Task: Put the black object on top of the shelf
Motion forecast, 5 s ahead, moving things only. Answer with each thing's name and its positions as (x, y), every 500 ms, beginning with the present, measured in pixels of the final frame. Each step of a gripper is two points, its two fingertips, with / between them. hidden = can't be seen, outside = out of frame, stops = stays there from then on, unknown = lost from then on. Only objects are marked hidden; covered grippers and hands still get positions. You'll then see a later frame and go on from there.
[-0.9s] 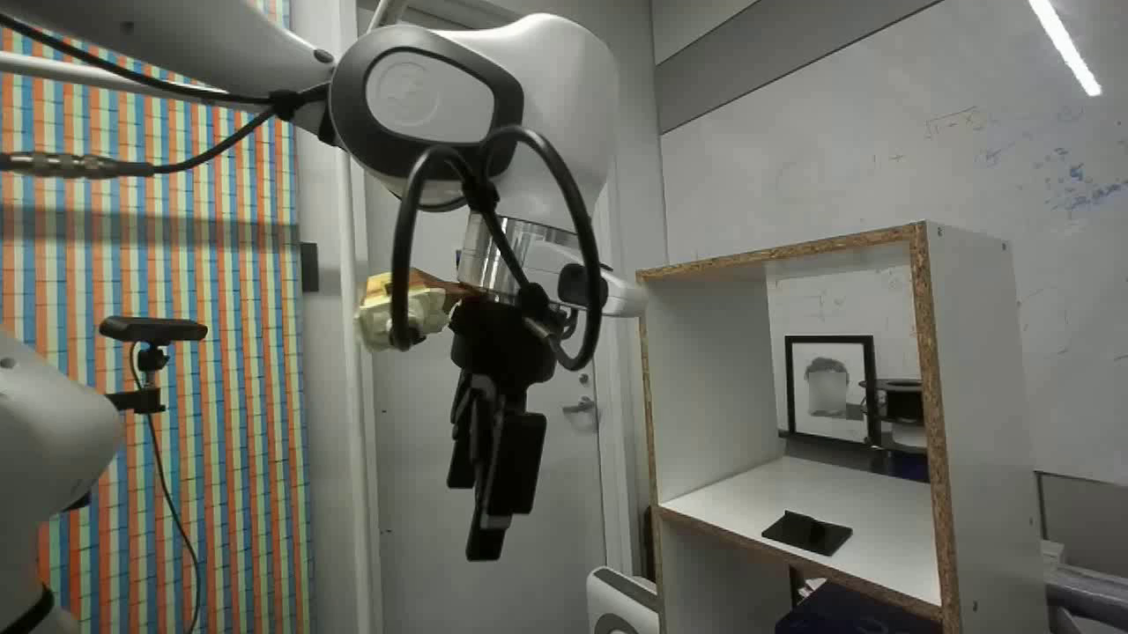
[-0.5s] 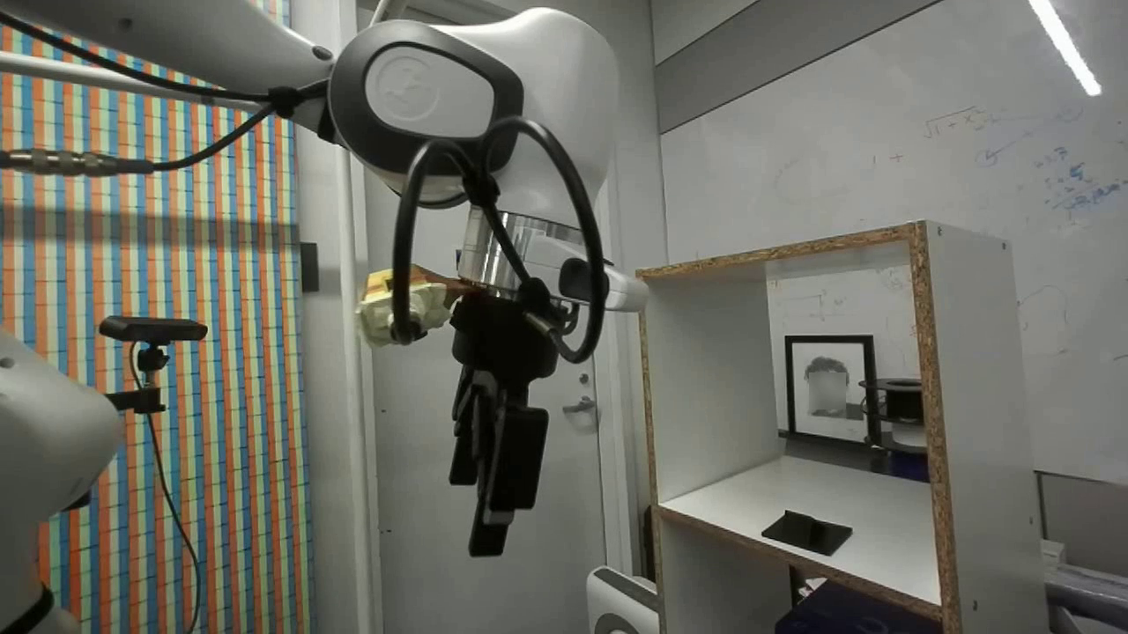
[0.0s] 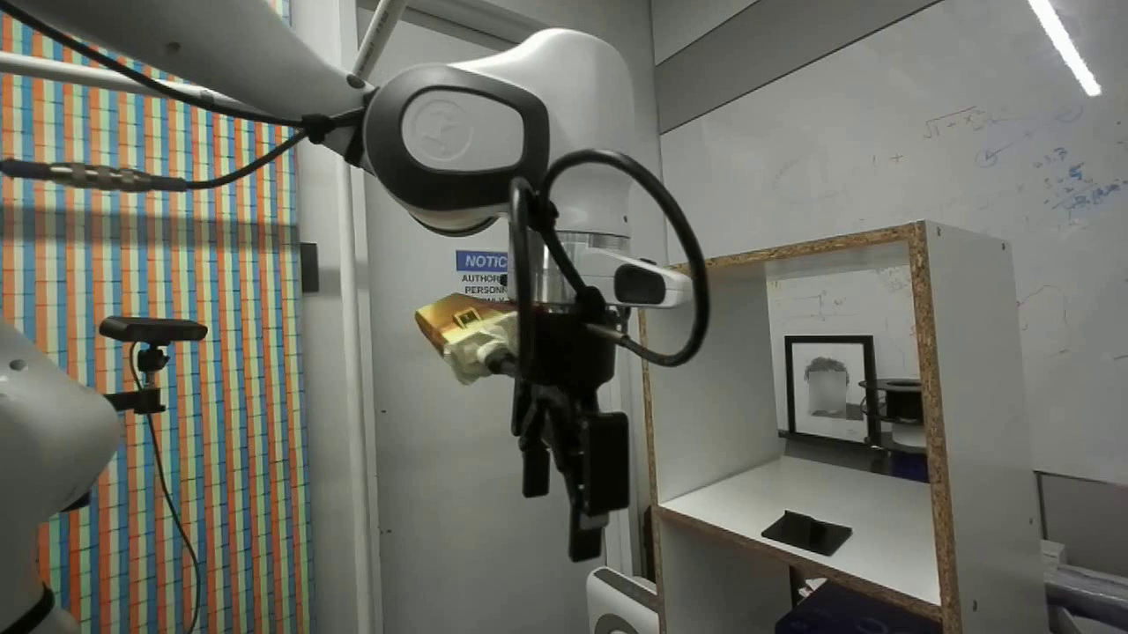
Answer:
black flat-based bracket: (807, 530) (807, 530) (807, 530) (806, 530) (800, 529) (788, 535) (748, 550) (698, 502) (690, 290) (744, 176) (812, 180)
gripper: (585, 557)/(537, 500) (720, 530)/(652, 486) (813, 542)/(731, 509) (860, 549)/(776, 519) (834, 543)/(780, 519) (827, 542)/(785, 523) (776, 574)/(737, 547) (716, 542)/(681, 510) (702, 318)/(668, 301) (761, 175)/(727, 162) (843, 187)/(812, 170)

